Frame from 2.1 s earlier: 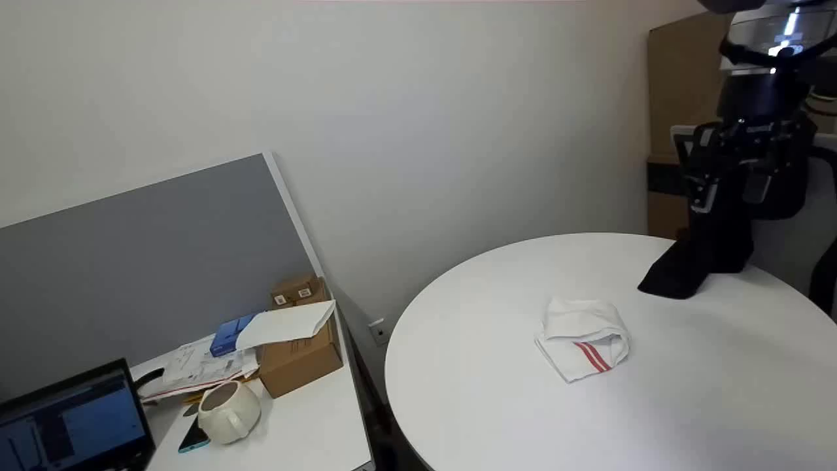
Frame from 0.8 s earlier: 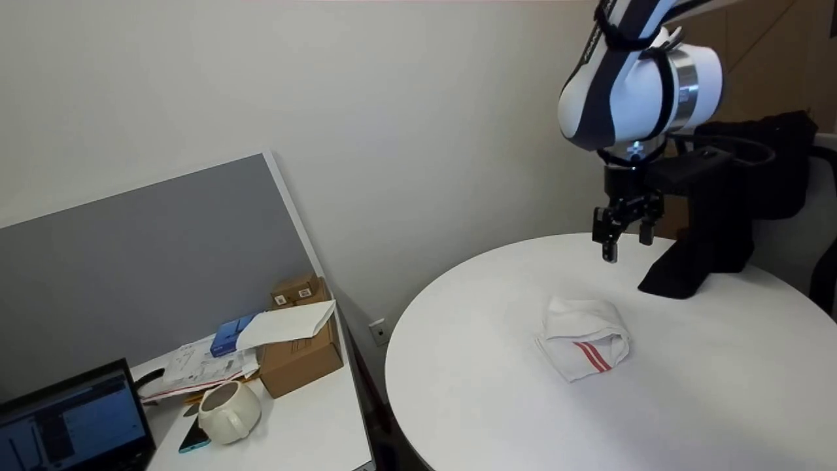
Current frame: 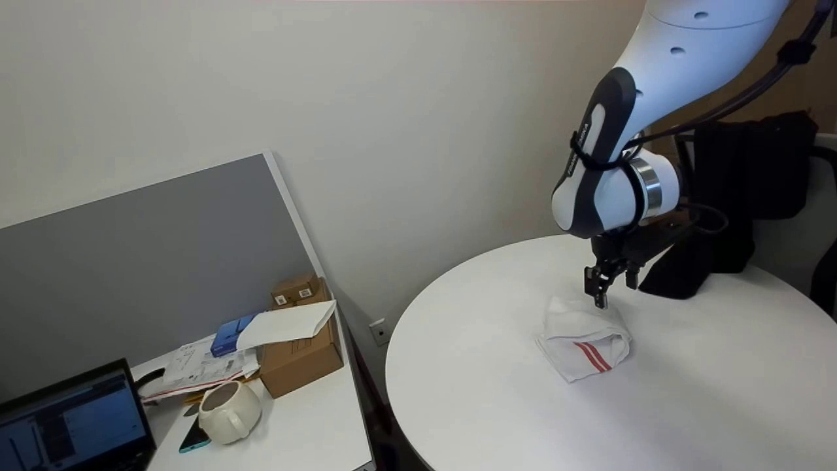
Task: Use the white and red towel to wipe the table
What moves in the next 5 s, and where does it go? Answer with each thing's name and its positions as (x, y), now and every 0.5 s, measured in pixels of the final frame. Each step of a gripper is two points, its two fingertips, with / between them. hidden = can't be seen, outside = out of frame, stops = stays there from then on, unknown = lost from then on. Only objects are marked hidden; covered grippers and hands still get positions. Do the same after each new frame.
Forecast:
white towel with red stripes: (583, 338) (583, 338) (585, 339) (590, 351) (619, 390) (651, 373) (634, 380) (616, 387) (598, 388) (583, 367) (574, 337)
gripper: (632, 287)/(604, 307) (620, 307)/(598, 322) (614, 328)/(607, 333) (614, 342)/(612, 343) (651, 385)/(649, 387) (680, 347)/(678, 349) (724, 325)/(722, 326) (681, 348)/(679, 350) (616, 376)/(615, 378) (609, 348)/(607, 350) (600, 325)/(598, 326)

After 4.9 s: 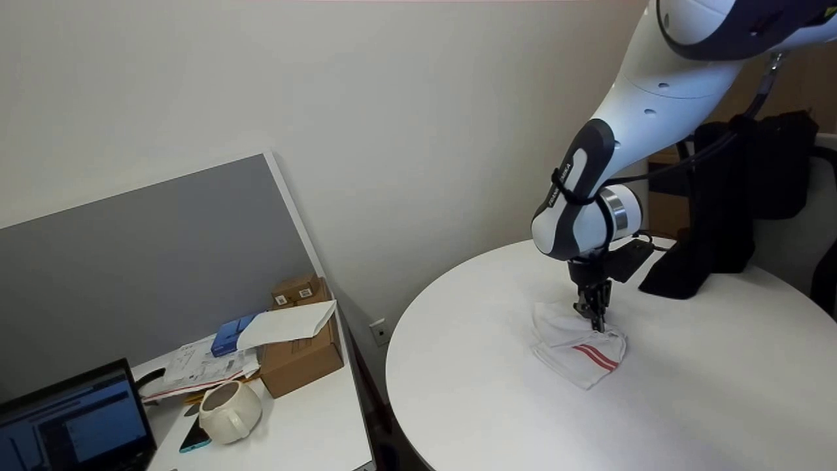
white towel with red stripes: (578, 343) (557, 332) (532, 347) (544, 375) (602, 369) (603, 343) (587, 353) (591, 395) (614, 407) (668, 390) (699, 369)
gripper: (602, 329)/(600, 331) (582, 315)/(580, 316) (542, 328)/(541, 330) (557, 356)/(557, 358) (619, 352)/(619, 354) (623, 325)/(623, 327) (601, 334)/(601, 337) (604, 371)/(604, 373) (624, 383)/(625, 385) (688, 368)/(688, 371) (721, 348)/(720, 350)

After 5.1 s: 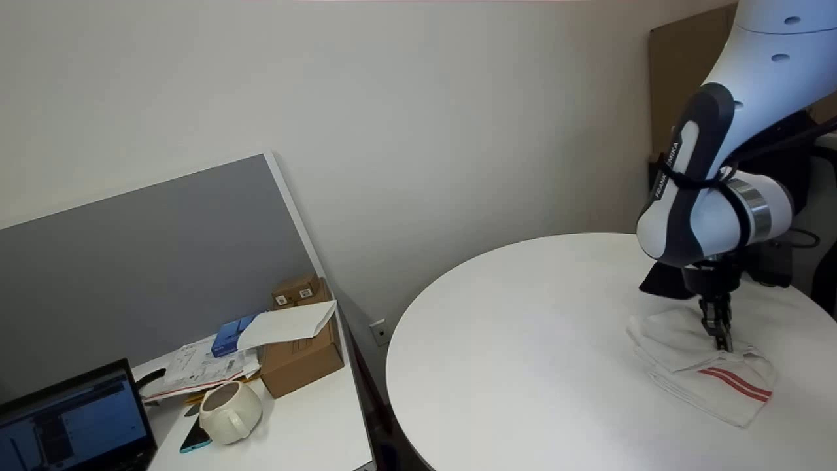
white towel with red stripes: (702, 366) (736, 382) (718, 419) (656, 457) (582, 465) (550, 448) (564, 401) (579, 354) (589, 344) stops
gripper: (725, 348)/(725, 350) (774, 364)/(774, 366) (740, 399)/(741, 402) (678, 439)/(680, 443) (605, 465)/(607, 469) (518, 462)/(519, 466) (527, 384)/(527, 387) (586, 331)/(586, 334) (613, 323)/(609, 336) (610, 312)/(589, 333) (614, 275)/(574, 284)

